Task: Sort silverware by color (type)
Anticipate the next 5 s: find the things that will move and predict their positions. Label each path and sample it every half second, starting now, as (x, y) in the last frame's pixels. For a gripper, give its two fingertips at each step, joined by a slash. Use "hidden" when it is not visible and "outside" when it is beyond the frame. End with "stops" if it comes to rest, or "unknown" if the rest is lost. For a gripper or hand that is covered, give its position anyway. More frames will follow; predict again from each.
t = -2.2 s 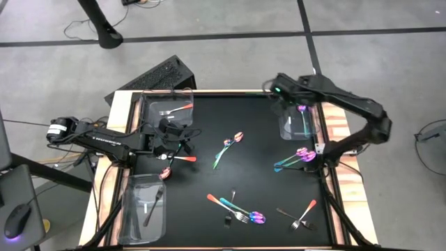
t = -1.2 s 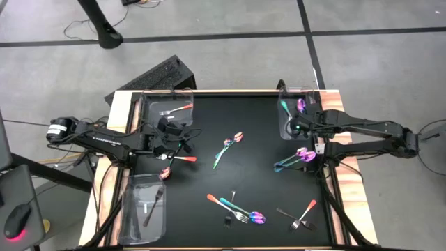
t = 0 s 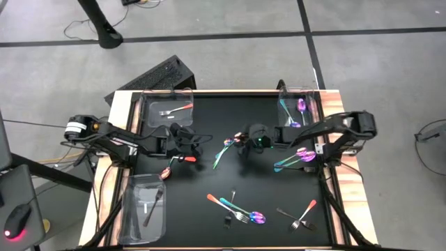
iridescent spoon with green handle: (171, 161) (171, 161) (171, 161) (177, 163) (186, 166) (194, 168) stops
red-handled silver fork: (178, 158) (178, 158) (178, 158) hidden hidden hidden hidden (184, 181) stops
robot's left gripper: (196, 132)/(201, 137) (194, 133)/(199, 138) (174, 134)/(180, 137) (164, 139)/(169, 142) (173, 137)/(173, 137) (181, 133)/(181, 133) (183, 136)/(183, 136) (182, 140)/(182, 140) (165, 173)/(165, 173) (150, 189)/(152, 190) (157, 174)/(162, 180)
robot's right gripper: (232, 144)/(236, 138) (222, 150)/(225, 144) (223, 148)/(226, 141) (223, 145)/(227, 139) (223, 151)/(226, 144) (221, 152)/(224, 145) (221, 146)/(224, 140) (221, 146)/(225, 139) (220, 146)/(224, 140) (218, 149)/(221, 142) (217, 153)/(219, 146)

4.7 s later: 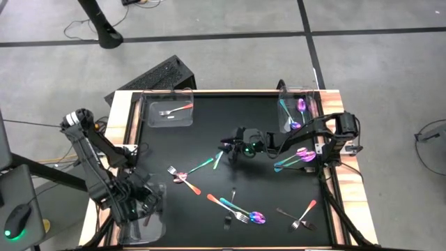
iridescent spoon with green handle: (192, 171) (192, 171) (192, 170) (192, 170) (192, 169) (193, 167) (195, 158) (198, 151) (201, 144) (205, 141) (219, 133)
red-handled silver fork: (184, 181) (184, 181) (184, 181) (184, 181) (184, 181) (184, 179) (186, 174) (189, 171) (192, 168) (188, 178) (184, 186)
robot's left gripper: (147, 188)/(152, 192) (171, 162)/(175, 168) (194, 157)/(196, 164) (191, 163)/(192, 169) (193, 166)/(194, 171) (195, 167)/(195, 168) (199, 154)/(199, 154) (199, 143)/(199, 143) (202, 144)/(202, 144) (204, 146)/(204, 146) (201, 138)/(202, 142)
robot's right gripper: (218, 148)/(221, 142) (217, 153)/(219, 145) (229, 150)/(230, 145) (230, 149)/(232, 144) (229, 148)/(230, 144) (229, 148)/(230, 144) (226, 146)/(227, 141) (218, 141)/(221, 133) (218, 145)/(220, 138) (218, 144)/(219, 141) (231, 131)/(231, 131)

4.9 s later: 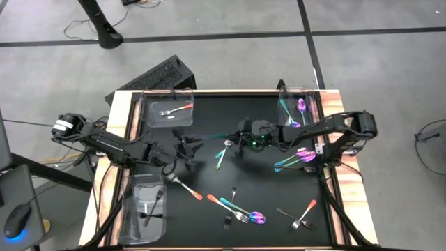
iridescent spoon with green handle: (208, 138) (262, 112) (286, 113) (292, 114) stops
iridescent spoon with blue handle: (244, 211) (244, 211) (244, 211) (244, 211) (244, 211) (244, 211) (244, 211) (244, 211) (245, 208) (249, 191) (256, 172)
robot's left gripper: (202, 140)/(203, 143) (195, 134)/(197, 138) (194, 132)/(197, 137) (194, 133)/(197, 137) (198, 141)/(200, 146) (197, 147)/(199, 152) (200, 143)/(202, 147) (200, 158)/(201, 162) (195, 167)/(196, 172) stops
robot's right gripper: (224, 137)/(224, 137) (275, 114)/(275, 114) (308, 116)/(309, 116) (293, 125)/(304, 121) (250, 141)/(256, 133) (234, 152)/(238, 145) (232, 182)/(232, 172) (242, 207)/(243, 197) (239, 215)/(240, 205) (237, 199)/(237, 198) (256, 158)/(256, 158)

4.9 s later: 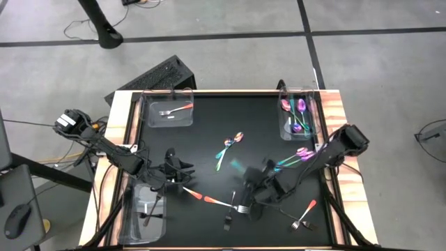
iridescent spoon with blue handle: (252, 177) (273, 150) (293, 123) (298, 117) stops
black fork: (296, 168) (296, 168) (296, 168) (296, 168) (296, 168) (291, 168) (284, 169) (261, 163) (236, 158) (227, 157) (222, 157)
robot's left gripper: (193, 167)/(195, 171) (193, 165)/(194, 170) (190, 158)/(191, 162) (187, 147)/(190, 151) (193, 138)/(196, 142) (197, 143)/(199, 146) (197, 143)/(199, 146) (202, 147)/(203, 151) (212, 147)/(214, 157) (226, 149)/(228, 159) (227, 153)/(227, 154)
robot's right gripper: (247, 172)/(247, 172) (284, 116)/(285, 116) (292, 107)/(296, 104) (289, 124)/(295, 117) (291, 168)/(293, 162) (296, 170)/(298, 165) (295, 170)/(295, 168) (258, 166)/(258, 166) (233, 156)/(233, 156) (223, 159)/(223, 159) (223, 159)/(223, 159)

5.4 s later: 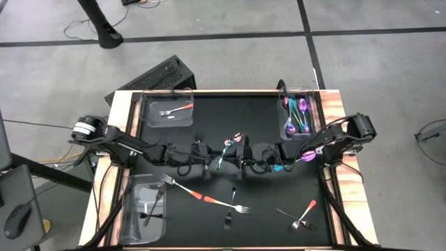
black fork: (214, 157) (173, 160) (155, 194) (144, 210) stops
red-handled silver fork: (303, 215) (303, 215) (303, 215) (303, 215) (303, 215) (303, 215) (303, 215) hidden hidden hidden (289, 202)
black fork: (296, 219) (296, 219) (296, 219) (296, 219) (296, 219) (296, 219) (296, 219) (296, 219) (296, 219) (296, 212) (295, 206)
robot's left gripper: (224, 152)/(224, 152) (179, 156)/(179, 156) (152, 196)/(152, 196) (149, 202)/(152, 206) (164, 180)/(166, 186) (178, 161)/(180, 169) (192, 157)/(194, 165) (198, 150)/(200, 158) stops
robot's right gripper: (223, 161)/(223, 158) (224, 152)/(226, 145) (227, 151)/(229, 145) (227, 153)/(229, 147) (237, 177)/(238, 171) (270, 195)/(272, 189) (309, 199)/(309, 194) (306, 217)/(305, 211) (305, 216)/(304, 210) (300, 202)/(300, 196) (290, 191)/(291, 186)

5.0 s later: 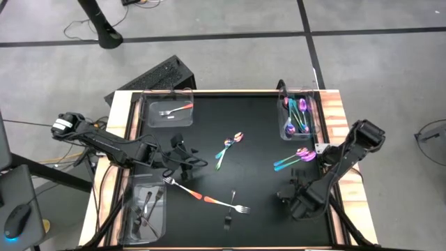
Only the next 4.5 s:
red-handled silver fork: (289, 202) (289, 199) (289, 197) (286, 195) (259, 160) (241, 160) (229, 152) (202, 131) (181, 113) (176, 109)
robot's left gripper: (198, 152)/(200, 160) (197, 154)/(199, 161) (197, 154)/(199, 161) (197, 153)/(199, 161) (221, 161)/(222, 169) (234, 152)/(235, 161) (235, 152)/(235, 153) (202, 124)/(202, 124) (175, 105)/(175, 105) (166, 103)/(167, 105)
robot's right gripper: (290, 191)/(291, 186) (294, 192)/(294, 187) (296, 193)/(295, 188) (292, 191)/(292, 189) (257, 160)/(257, 160) (238, 158)/(238, 158) (235, 157)/(235, 157) (234, 157)/(236, 152) (233, 152)/(235, 147) (233, 151)/(235, 146)

